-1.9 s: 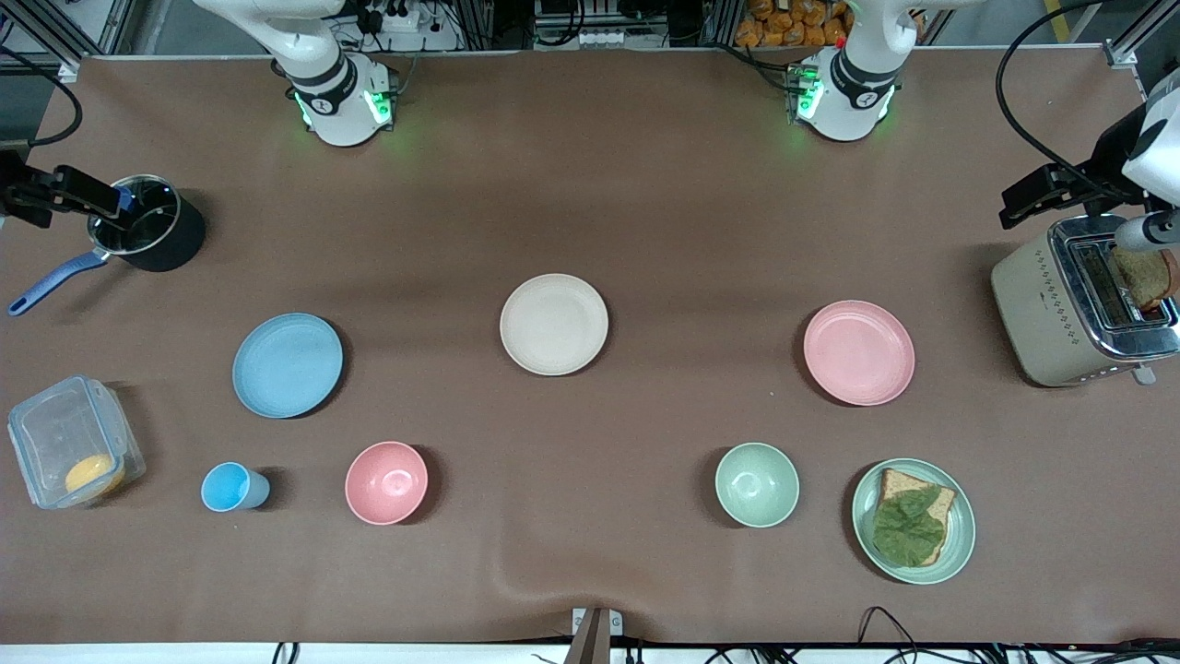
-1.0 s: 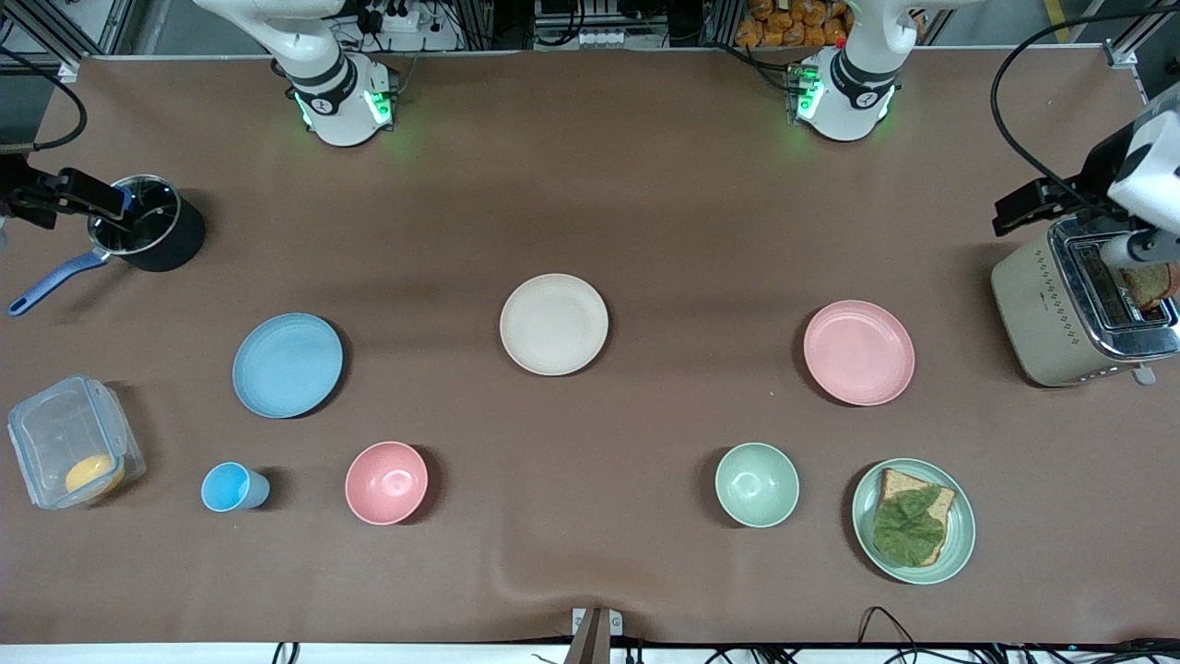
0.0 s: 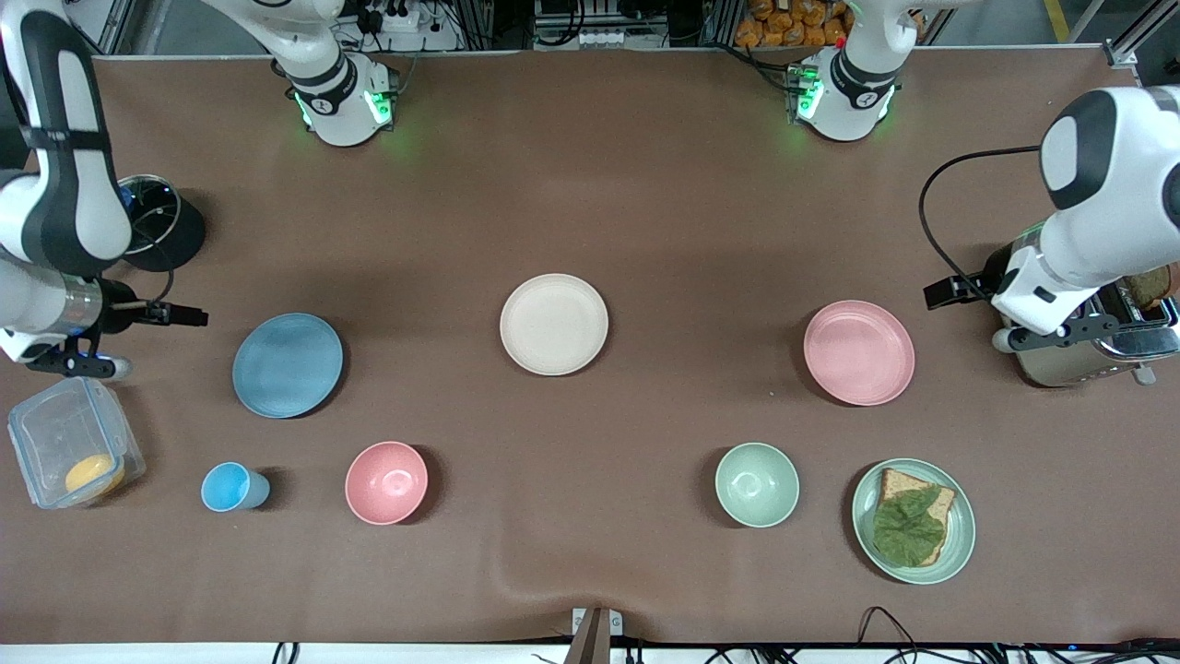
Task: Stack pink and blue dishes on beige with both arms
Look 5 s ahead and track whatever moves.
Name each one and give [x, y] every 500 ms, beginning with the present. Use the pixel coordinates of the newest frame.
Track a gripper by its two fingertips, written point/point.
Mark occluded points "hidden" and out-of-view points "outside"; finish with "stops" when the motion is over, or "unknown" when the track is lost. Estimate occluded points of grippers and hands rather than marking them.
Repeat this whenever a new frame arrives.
blue plate: [288, 365] [288, 365] [288, 364] [290, 360] [290, 358] [294, 348] [326, 333] [334, 331] [331, 330] [334, 320] [345, 294]
pink plate: [859, 352] [859, 352] [859, 352] [859, 352] [858, 353] [853, 359] [818, 363] [714, 334] [621, 314] [578, 310] [557, 315]
robot's left gripper: [930, 305]/[989, 295] [905, 328]/[957, 317] [888, 342]/[935, 332] [888, 346]/[931, 336] [889, 348]/[916, 341] [901, 348]/[905, 347] [875, 350]/[877, 349] [761, 315]/[764, 314] [664, 292]/[666, 291] [617, 284]/[619, 284] [600, 290]/[602, 289]
robot's right gripper: [154, 316]/[204, 321] [195, 339]/[241, 343] [214, 343]/[258, 347] [236, 344]/[258, 346] [244, 349]/[248, 349] [228, 341]/[230, 341] [274, 322]/[275, 322] [281, 320]/[283, 320] [274, 319]/[276, 319] [278, 310]/[280, 310] [287, 287]/[289, 287]

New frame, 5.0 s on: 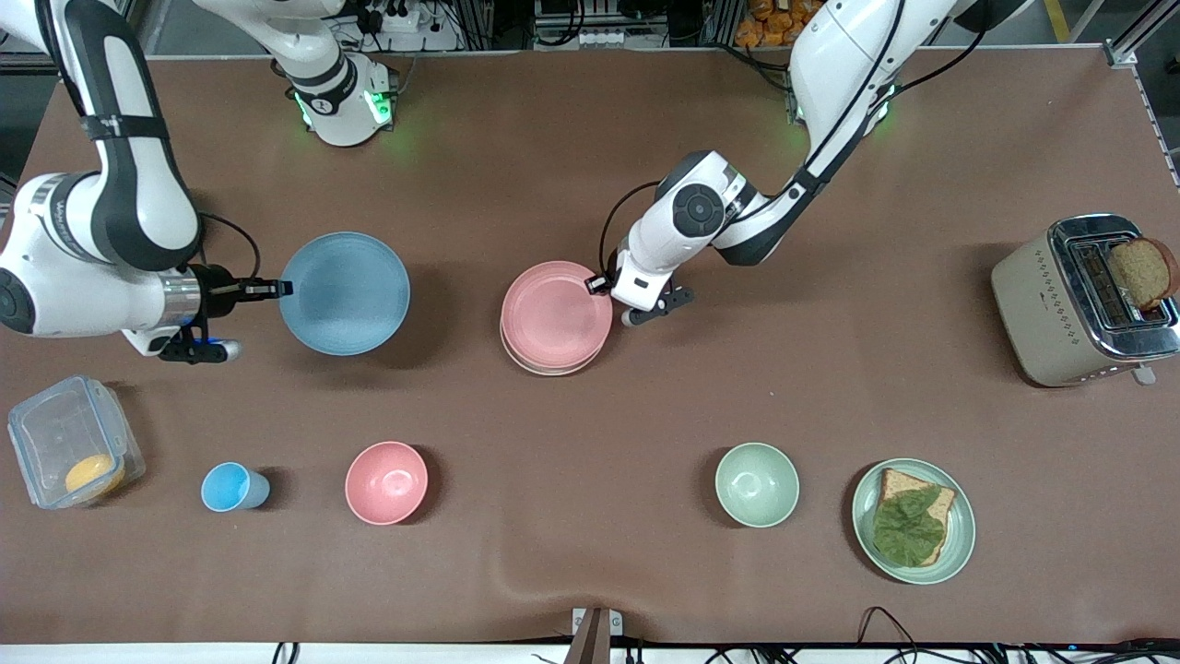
blue plate: [345, 293] [391, 283] [436, 282] [475, 289] [514, 296] [548, 304] [552, 311] stops
robot's left gripper: [600, 290]/[602, 290] [596, 297]/[598, 296] [586, 314]/[608, 304] [688, 335]/[738, 314] [850, 330]/[913, 320] [925, 284]/[998, 274] [964, 263]/[1040, 254] [977, 246]/[1055, 239] [973, 241]/[1050, 234] stops
robot's right gripper: [287, 287]/[289, 287] [332, 276]/[334, 276] [381, 272]/[383, 272] [450, 271]/[451, 272] [479, 277]/[480, 277] [499, 282]/[501, 283] [503, 288]/[505, 289] [508, 287]/[514, 289] [470, 282]/[508, 295] [300, 309]/[344, 312] [145, 281]/[210, 272]

